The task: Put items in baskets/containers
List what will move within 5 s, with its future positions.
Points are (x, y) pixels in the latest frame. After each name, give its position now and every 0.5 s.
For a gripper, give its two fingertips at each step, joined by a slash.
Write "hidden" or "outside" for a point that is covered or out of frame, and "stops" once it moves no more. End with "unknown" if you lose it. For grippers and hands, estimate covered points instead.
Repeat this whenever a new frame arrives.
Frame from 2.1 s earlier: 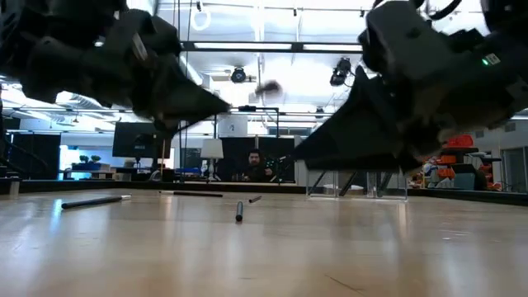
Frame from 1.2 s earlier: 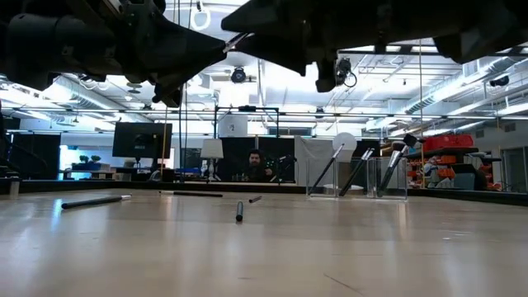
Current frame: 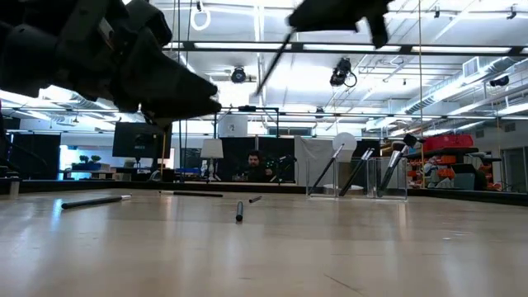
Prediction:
fluffy makeup brush: (288, 39) (323, 94) (321, 141) (328, 164) stops
robot's left gripper: (222, 107)/(217, 92) (221, 113)/(216, 97) (221, 115)/(216, 99) (223, 116)/(219, 102) (223, 116)/(219, 102) (222, 117)/(219, 103) (219, 125)/(217, 111) stops
robot's right gripper: (289, 25)/(290, 26) (322, 84)/(323, 84) (321, 130)/(322, 131) (329, 145)/(330, 145) (327, 143)/(333, 148) (322, 129)/(329, 133) (303, 96)/(310, 100) (310, 24)/(311, 37) outside outside outside

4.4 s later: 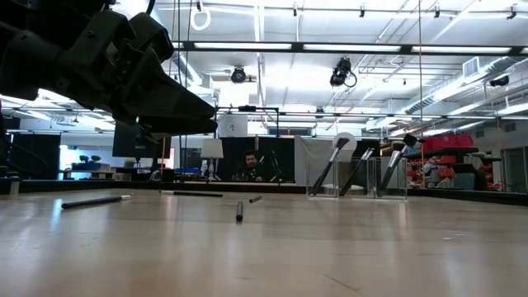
small flat makeup brush: hidden hidden hidden hidden hidden hidden hidden hidden (499, 237) (484, 234) (473, 231)
robot's right gripper: outside outside outside outside outside outside outside (517, 198)/outside (454, 225)/(480, 232) (429, 236)/(439, 230) (422, 233)/(425, 230)

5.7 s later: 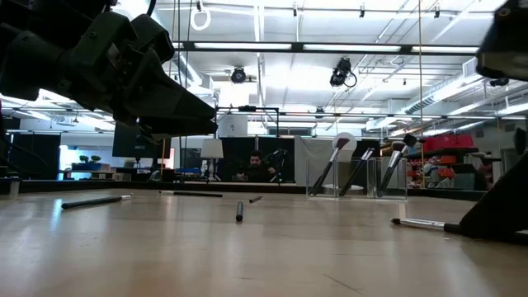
small flat makeup brush: (470, 230) (469, 231) (470, 229) (460, 219) (417, 181) hidden hidden hidden hidden hidden (277, 130)
robot's left gripper: (218, 127)/(216, 114) (218, 127)/(214, 114) (218, 127)/(214, 114) (217, 127)/(214, 113) (220, 89)/(207, 75) (212, 35)/(186, 7) outside outside outside outside (233, 54)/(233, 53)
robot's right gripper: (456, 232)/(462, 228) (424, 261)/(429, 253) (444, 262)/(444, 261) (433, 236)/(434, 236) (352, 145)/(353, 145) outside outside outside outside outside (279, 28)/(286, 64)

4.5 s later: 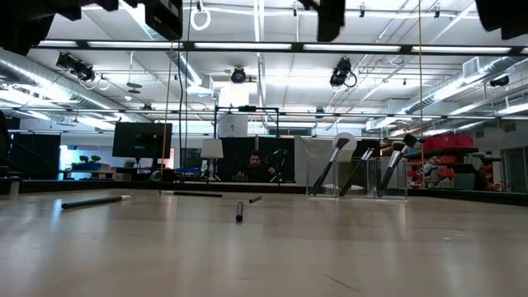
small flat makeup brush: hidden (277, 130) (283, 125) (285, 122) (293, 116) (326, 123) (358, 131) (380, 134) (384, 130) (387, 129) (384, 141)
robot's left gripper: outside (233, 54)/(233, 53) (264, 53)/(263, 52) (267, 47)/(266, 44) (250, 35)/(244, 13) (217, 109)/(214, 100) (220, 108)/(218, 97) stops
robot's right gripper: outside (279, 28)/(286, 64) (252, 69)/(261, 90) (252, 72)/(253, 74) (273, 78)/(273, 79) (360, 58)/(361, 59) (390, 101)/(391, 101) (381, 117)/(382, 118) (383, 94)/(384, 94) (390, 103)/(391, 104) (383, 122)/(384, 123)

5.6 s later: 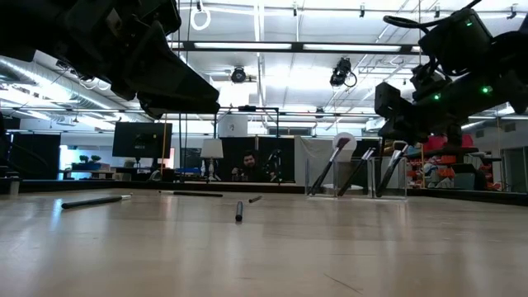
small flat makeup brush: (381, 155) (384, 162) (389, 167) stops
fine-tipped makeup brush: (96, 201) (96, 201) (96, 201) (96, 201) (95, 201) (93, 201) (93, 201) (90, 201) (94, 194) (121, 146) (162, 69)
robot's left gripper: (220, 107)/(219, 96) (220, 107)/(219, 96) (220, 107)/(219, 96) (171, 142)/(170, 134) (92, 173)/(100, 170) (115, 183)/(127, 177) (105, 206)/(110, 206) (103, 210)/(103, 210) (106, 206)/(106, 205) (144, 160)/(144, 160) (186, 57)/(185, 55)
robot's right gripper: (378, 134)/(382, 136) (375, 123)/(389, 128) (364, 91)/(367, 101) (360, 98)/(360, 98) (290, 152)/(291, 153) (280, 156)/(281, 157) (279, 154)/(280, 155) (276, 154)/(277, 155) (275, 152)/(277, 154) (272, 152)/(274, 154) (210, 62)/(223, 80)

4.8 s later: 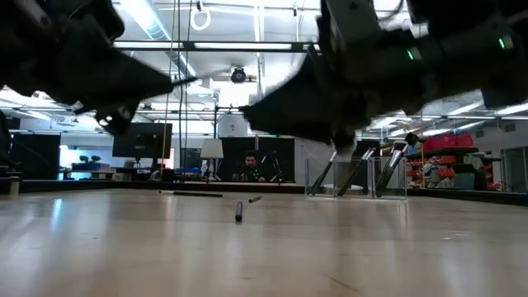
fine-tipped makeup brush: (152, 88) (178, 40) (185, 44) (186, 42) (258, 68) (330, 94) (366, 122) (350, 151) (345, 164) (350, 167) (353, 169)
robot's left gripper: (172, 89)/(171, 88) (194, 37)/(192, 34) (202, 46)/(201, 43) (203, 49)/(201, 45) (209, 102)/(201, 81) (212, 108)/(206, 89) (211, 116)/(205, 99) (211, 117)/(205, 99) (211, 117)/(205, 100) (211, 117)/(205, 100) (210, 121)/(204, 105)
robot's right gripper: (244, 119)/(250, 129) (198, 31)/(210, 52) (202, 22)/(212, 38) (207, 29)/(208, 32) (332, 44)/(333, 46) (394, 94)/(395, 94) (360, 114)/(361, 114) (346, 145)/(347, 145) (344, 143)/(351, 145) (347, 113)/(356, 117) (296, 50)/(303, 63)

